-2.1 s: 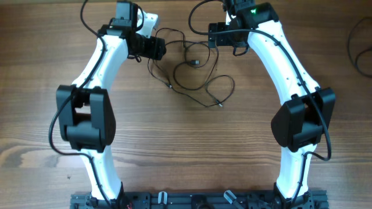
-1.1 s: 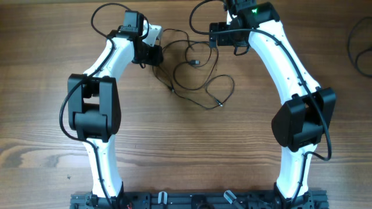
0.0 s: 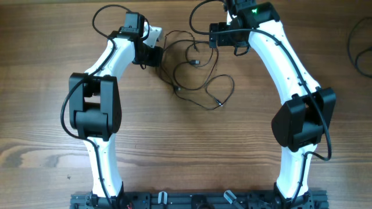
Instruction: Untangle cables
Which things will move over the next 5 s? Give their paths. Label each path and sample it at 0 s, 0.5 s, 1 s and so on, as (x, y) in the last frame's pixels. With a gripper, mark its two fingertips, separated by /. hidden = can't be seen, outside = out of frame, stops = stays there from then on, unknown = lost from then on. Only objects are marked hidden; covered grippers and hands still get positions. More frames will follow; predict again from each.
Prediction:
thick black USB cable: (189, 64) (183, 63) (158, 60) (156, 56) stops
thin black cable: (198, 77) (196, 78) (187, 78) stops
robot's left gripper: (160, 60)/(160, 60) (142, 59)/(142, 59) (112, 55)/(112, 55) (104, 38)/(104, 38) (111, 37)/(111, 37) stops
robot's right gripper: (214, 40)/(242, 40) (214, 41)/(243, 40) (215, 41)/(243, 43) (196, 53)/(222, 51) (179, 67)/(203, 62) (185, 66)/(210, 64) (205, 73)/(230, 78) (201, 82)/(226, 82) (195, 85)/(222, 77) (185, 104)/(206, 89) (179, 100)/(198, 83)

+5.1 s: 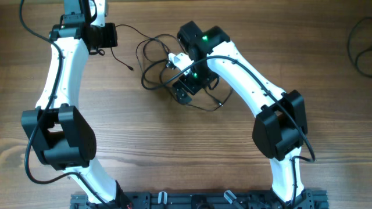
thin black cable: (186, 79) (186, 79) (187, 78) (195, 74) (214, 62) (233, 51) (235, 52) (234, 55) (233, 54) (265, 57) (305, 61)
robot's left gripper: (113, 36)/(113, 36) (113, 36)/(113, 36) (113, 36)/(113, 36) (113, 36)/(114, 36) (114, 36)/(114, 36) (115, 36)/(115, 36) (115, 36)/(118, 36) (130, 36)/(146, 37) (146, 39)/(163, 41) stops
robot's right gripper: (180, 102)/(199, 86) (185, 112)/(203, 97) (188, 107)/(197, 99) (211, 82)/(211, 82) (222, 47)/(222, 47) (249, 32)/(250, 32) (243, 36)/(243, 36) (236, 36)/(237, 36) (241, 29)/(241, 29) outside outside

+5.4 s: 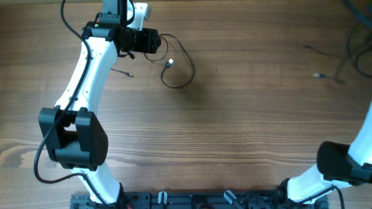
thin black cable: (334, 64) (369, 101) (367, 102) (363, 100) (358, 105) (359, 113) (359, 114) (360, 113) (360, 113) (360, 113) hidden
robot's left gripper: (143, 40)/(160, 42) (146, 39)/(163, 41) (152, 39)/(169, 42) (151, 39)/(169, 42) (151, 41)/(169, 44) (151, 41)/(169, 44) (151, 41)/(169, 44) (151, 41)/(169, 44) (151, 40)/(169, 43) (144, 37)/(163, 41) (127, 30)/(149, 33)
robot's right gripper: outside outside outside outside outside outside outside outside outside (367, 17)/outside (299, 15)/(334, 24)

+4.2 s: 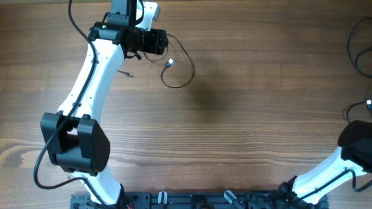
thick black USB cable: (153, 60) (153, 60) (153, 60) (153, 60) (153, 60) (153, 60) (153, 60) (153, 60) (153, 60) (159, 62) (164, 64)
robot's left gripper: (149, 38)/(167, 42) (137, 34)/(158, 38) (116, 31)/(139, 32) (106, 31)/(128, 30) (92, 33)/(112, 29) (79, 35)/(101, 30) (87, 34)/(109, 33) stops
robot's right gripper: outside (336, 13)/(370, 30) (271, 18)/(305, 22) (243, 24)/(277, 23) (204, 33)/(235, 30) (160, 44)/(186, 37) (151, 61)/(176, 55) (150, 58)/(174, 56) (157, 57)/(165, 56) (177, 65)/(177, 65) (190, 66)/(190, 66)

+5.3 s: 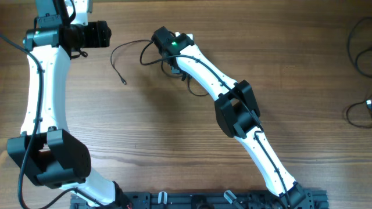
thick black USB cable: (167, 65) (170, 65) (172, 65) (173, 65) (173, 65) (173, 65) (171, 64) (169, 62) (190, 43) (209, 32) (221, 32)
robot's left gripper: (89, 33)/(111, 33) (89, 33)/(111, 33) (89, 33)/(111, 32) (89, 32)/(111, 32) (89, 32)/(111, 33) (89, 32)/(111, 33) (89, 32)/(111, 33) (89, 32)/(112, 33) (91, 32)/(113, 33) (95, 34)/(117, 34) (103, 36)/(123, 38)
robot's right gripper: (189, 66)/(196, 65) (187, 65)/(202, 62) (202, 59)/(217, 56) (200, 56)/(215, 55) (197, 56)/(212, 54) (201, 61)/(213, 59) (202, 62)/(205, 62) (197, 59)/(197, 59) (204, 27)/(204, 27) (217, 8)/(217, 8) (229, 15)/(229, 15)

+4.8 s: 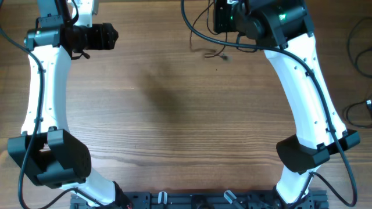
thick black USB cable: (212, 34) (234, 30) (301, 44) (329, 56) hidden hidden hidden hidden hidden hidden (363, 145)
robot's left gripper: (97, 35)/(118, 35) (120, 35)/(139, 40) (127, 35)/(149, 41) stops
robot's right gripper: (224, 14)/(225, 14) (256, 6)/(257, 6) (328, 15)/(328, 15) outside outside outside outside outside outside outside outside

